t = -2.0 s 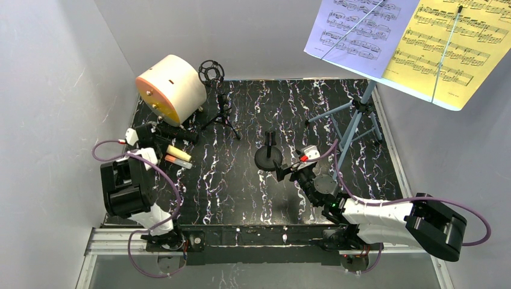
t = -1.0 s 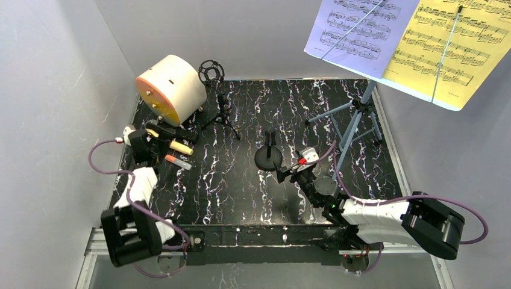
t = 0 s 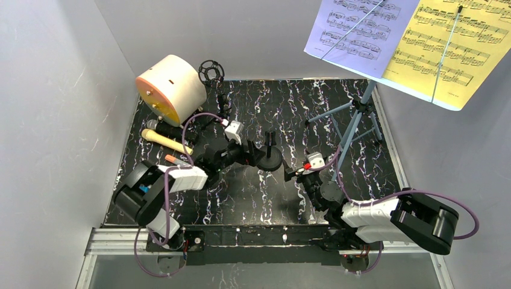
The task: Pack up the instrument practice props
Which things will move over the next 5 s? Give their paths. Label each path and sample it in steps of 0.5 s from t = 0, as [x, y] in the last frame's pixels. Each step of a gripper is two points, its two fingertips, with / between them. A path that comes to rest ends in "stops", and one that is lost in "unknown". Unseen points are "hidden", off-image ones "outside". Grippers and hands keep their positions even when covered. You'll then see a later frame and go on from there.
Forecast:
black round-base microphone stand: [269, 154] [269, 154] [257, 154] [225, 150] [211, 140] stops
robot's left gripper: [251, 147]/[265, 152] [269, 142]/[275, 148] [258, 143]/[261, 145] [221, 138]/[224, 139] [208, 129]/[211, 129] [206, 125]/[220, 127] [196, 123]/[215, 123] [188, 123]/[213, 120] stops
robot's right gripper: [283, 158]/[305, 150] [283, 158]/[305, 150] [282, 160]/[303, 151] [280, 161]/[301, 151] [280, 161]/[300, 152] [281, 156]/[302, 150] [289, 146]/[313, 140] [323, 115]/[350, 116] [361, 104]/[386, 112] [358, 94]/[384, 100] [360, 86]/[384, 90]

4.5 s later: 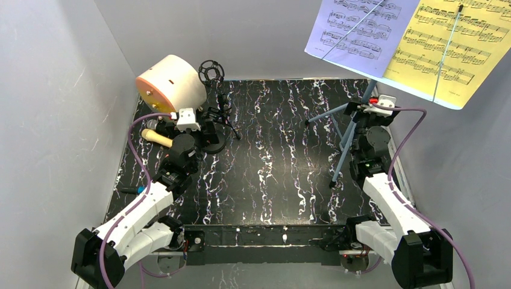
light blue tripod music stand: [383, 78] [380, 77] [376, 76] [360, 72] [327, 65] [312, 65] stops
purple music sheet: [361, 30] [355, 30] [349, 30] [333, 30] [303, 31] [293, 36] stops
yellow music sheet: [453, 46] [448, 43] [443, 41] [421, 34] [379, 21] [361, 20] stops
robot's left gripper: [187, 125]/[213, 122] [187, 125]/[213, 122] [188, 125]/[214, 123] [189, 125]/[215, 124] [198, 123]/[223, 122] [215, 107]/[238, 107] [216, 86]/[239, 89] [234, 75]/[255, 78] [238, 62]/[259, 65] [253, 61]/[276, 63] [252, 56]/[277, 59]
robot's right gripper: [358, 93]/[384, 99] [360, 86]/[383, 90] [365, 83]/[369, 84] [337, 79]/[342, 79] [307, 74]/[309, 71] [295, 78]/[298, 75] [297, 93]/[310, 84] [310, 117]/[327, 116] [326, 76]/[341, 69] [307, 54]/[315, 53] [289, 42]/[294, 40]

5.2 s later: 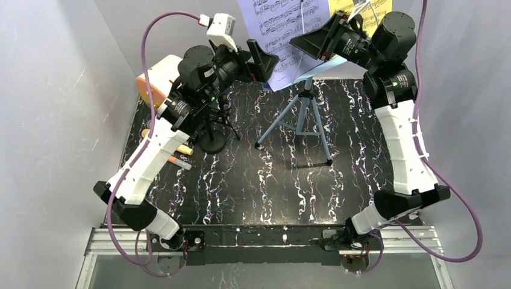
purple music sheet: [289, 36] [288, 36] [274, 38] [265, 39] [257, 41] [236, 45] [216, 48] [206, 65] [212, 100] [218, 136] [214, 133]
robot's left gripper: [252, 53]/[278, 56] [251, 52]/[273, 55] [240, 54]/[251, 56] [240, 54]/[260, 57] [256, 57]/[262, 58] [256, 57]/[257, 57] [230, 68]/[231, 68] [195, 93]/[196, 93] [205, 120]/[206, 120] [214, 136]/[215, 136] [218, 144]/[218, 143]
robot's right gripper: [291, 39]/[294, 38] [294, 39]/[294, 39] [296, 39]/[296, 39] [297, 40]/[297, 40] [297, 39]/[297, 39] [296, 39]/[296, 39] [296, 39]/[297, 39] [295, 42]/[301, 40] [300, 75]/[317, 62] [289, 139]/[300, 119] [251, 171]/[255, 148]

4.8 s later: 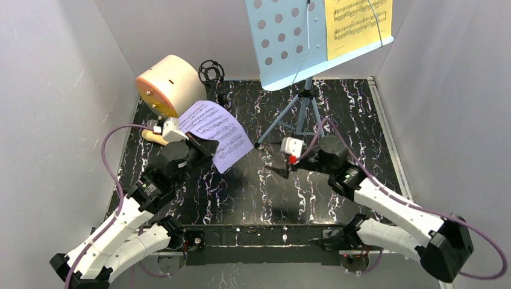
purple music sheet: [216, 134] [212, 132] [209, 132] [214, 140] [227, 167] [236, 187] [229, 193] [220, 184] [222, 180] stops
robot's left gripper: [216, 141]/[217, 140] [218, 144]/[219, 144] [218, 146]/[219, 146] [208, 151]/[214, 145] [166, 141]/[185, 130] [161, 131]/[190, 125] [161, 130]/[191, 126] [156, 130]/[185, 124] [157, 130]/[186, 124] [162, 132]/[190, 126] [170, 132]/[198, 128]
robot's right gripper: [264, 166]/[269, 143] [237, 175]/[240, 153] [226, 164]/[229, 153] [232, 161]/[232, 161] [250, 194]/[250, 194] [261, 205]/[261, 205] [250, 207]/[250, 207] [245, 191]/[241, 188] [262, 178]/[256, 163] [275, 175]/[275, 155] [272, 150]/[290, 135]

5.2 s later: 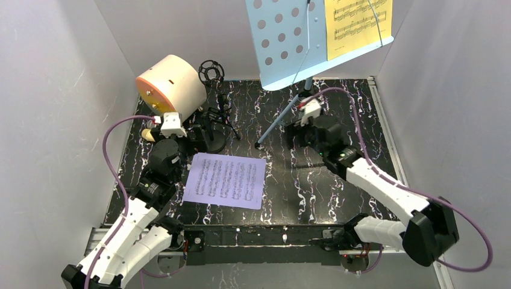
robot's left gripper: [175, 131]/[203, 129] [183, 132]/[209, 132] [188, 137]/[213, 135] [191, 160]/[213, 151] [194, 167]/[213, 155] [192, 168]/[210, 155] [185, 167]/[202, 153] [180, 161]/[198, 146] [174, 137]/[198, 130] [183, 140]/[207, 138] [189, 137]/[213, 136]
robot's right gripper: [284, 134]/[304, 125] [306, 115]/[326, 111] [298, 98]/[315, 90] [302, 103]/[320, 93] [304, 104]/[323, 94] [306, 105]/[326, 94] [307, 105]/[327, 95] [305, 103]/[323, 92] [299, 86]/[314, 75] [295, 82]/[301, 76] [298, 78]/[301, 76]

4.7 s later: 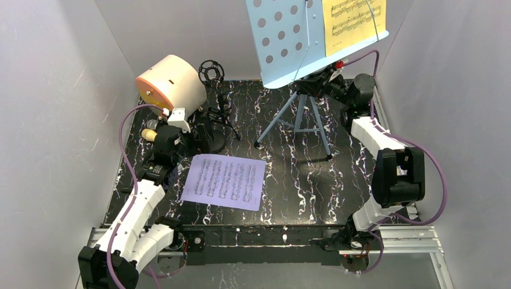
light blue tripod music stand: [308, 62] [311, 63] [313, 63] [310, 64] [306, 65] [303, 65] [303, 65] [303, 65] [300, 65] stops
yellow music sheet: [354, 18] [359, 20] [360, 23] [357, 25] [353, 27] [350, 28] [350, 28] [349, 28] [346, 29] [343, 30] [341, 31]
robot's left gripper: [187, 139]/[210, 138] [193, 134]/[216, 132] [204, 120]/[225, 119] [211, 106]/[231, 106] [223, 93]/[242, 95] [245, 86]/[264, 92] [248, 91]/[267, 98] [246, 97]/[265, 104] [248, 96]/[267, 103] [256, 83]/[274, 91] [282, 58]/[300, 67]
robot's right gripper: [297, 79]/[299, 78] [300, 77]/[303, 75] [302, 77]/[306, 77] [298, 78]/[303, 78] [295, 79]/[300, 80] [286, 84]/[304, 86] [287, 118]/[306, 118] [277, 148]/[295, 150] [264, 152]/[282, 154] [282, 137]/[302, 139] [338, 109]/[358, 118]

